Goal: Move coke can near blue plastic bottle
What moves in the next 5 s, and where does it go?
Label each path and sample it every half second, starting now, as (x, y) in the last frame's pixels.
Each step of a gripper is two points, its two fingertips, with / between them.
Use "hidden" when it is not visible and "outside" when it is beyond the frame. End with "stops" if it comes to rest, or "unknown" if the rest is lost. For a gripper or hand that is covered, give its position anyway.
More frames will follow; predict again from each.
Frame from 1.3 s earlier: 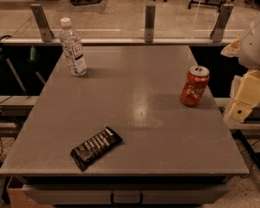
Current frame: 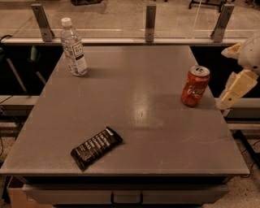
red coke can: (195, 87) (195, 87) (194, 86) (194, 83) (196, 75) (197, 70) (184, 66) (161, 58) (126, 48) (115, 51) (98, 57)
robot gripper: (219, 106)/(222, 53) (206, 107)/(209, 61) (193, 101)/(198, 67) (184, 92)/(191, 69) (185, 82)/(191, 62) (185, 75)/(192, 57) (172, 70)/(180, 53) (149, 61)/(157, 45) (115, 49)/(123, 35) (104, 53)/(113, 39) (86, 59)/(96, 46)

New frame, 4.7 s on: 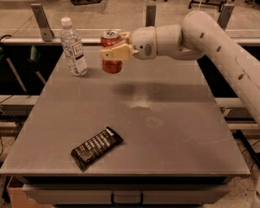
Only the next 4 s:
red coke can: (112, 52) (97, 57) (95, 59) (94, 61) (94, 60) (95, 61) stops
robot gripper: (100, 54)/(109, 40) (85, 60)/(95, 46) (83, 61)/(93, 49) (83, 62)/(92, 50) (82, 61)/(91, 50) (86, 63)/(101, 44) (89, 66)/(110, 38) (109, 56)/(129, 23) (141, 42)/(159, 2)

